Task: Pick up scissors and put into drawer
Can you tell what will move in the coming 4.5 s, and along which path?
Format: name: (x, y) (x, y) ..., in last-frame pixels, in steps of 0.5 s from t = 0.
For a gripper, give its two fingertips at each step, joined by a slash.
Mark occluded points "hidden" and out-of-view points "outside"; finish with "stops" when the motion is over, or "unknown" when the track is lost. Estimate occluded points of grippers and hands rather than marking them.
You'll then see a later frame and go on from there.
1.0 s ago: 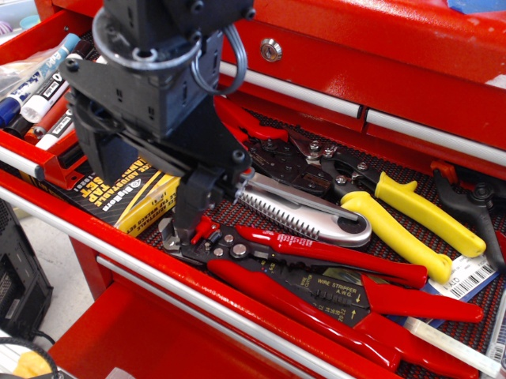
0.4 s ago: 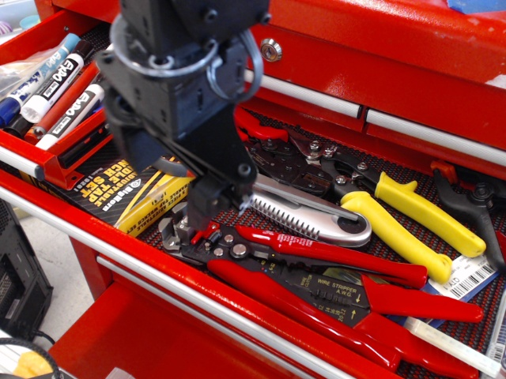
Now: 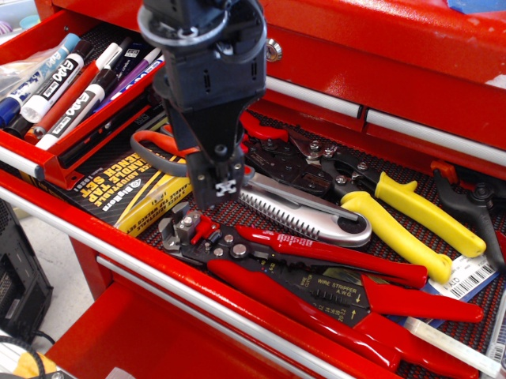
orange and grey scissors: (229, 170) (229, 170) (229, 170) (229, 170) (226, 171) (221, 177) (215, 189) (205, 176) (191, 107) (100, 45)
black robot gripper: (190, 158)/(210, 205) (235, 151)/(217, 196) (265, 166)/(221, 208) (255, 172)/(220, 213) (249, 177)/(225, 212) (244, 186)/(229, 214) (248, 199)/(237, 219) (238, 190)/(229, 207) (225, 126)/(216, 144) (142, 59)/(128, 74)

